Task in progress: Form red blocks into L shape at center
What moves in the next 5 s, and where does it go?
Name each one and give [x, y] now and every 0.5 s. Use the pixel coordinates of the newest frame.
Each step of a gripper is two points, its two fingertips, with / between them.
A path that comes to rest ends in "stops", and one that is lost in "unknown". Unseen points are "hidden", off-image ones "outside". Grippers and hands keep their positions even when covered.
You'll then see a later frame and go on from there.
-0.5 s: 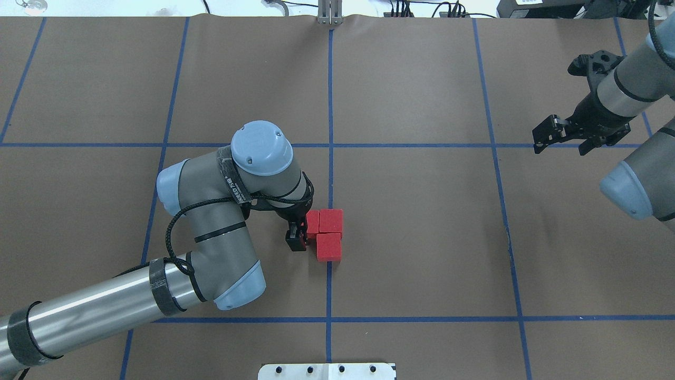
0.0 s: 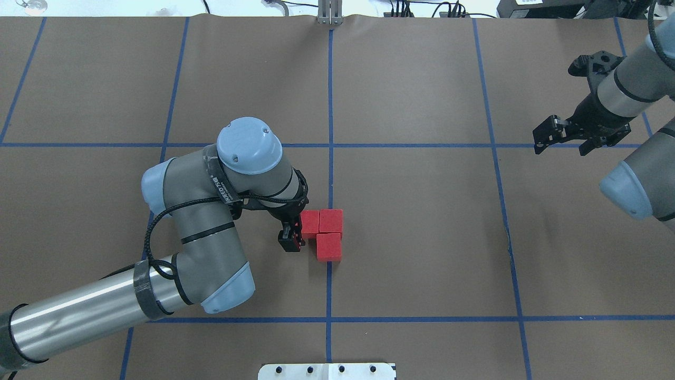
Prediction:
robot's left gripper: [302, 244]/[306, 206] [234, 267]/[252, 225] [106, 238]/[146, 205] outside/[17, 158] outside outside outside stops
robot's right gripper: [538, 151]/[579, 152] [538, 151]/[580, 152] [544, 145]/[586, 146] [603, 120]/[648, 124] outside outside outside outside outside outside outside

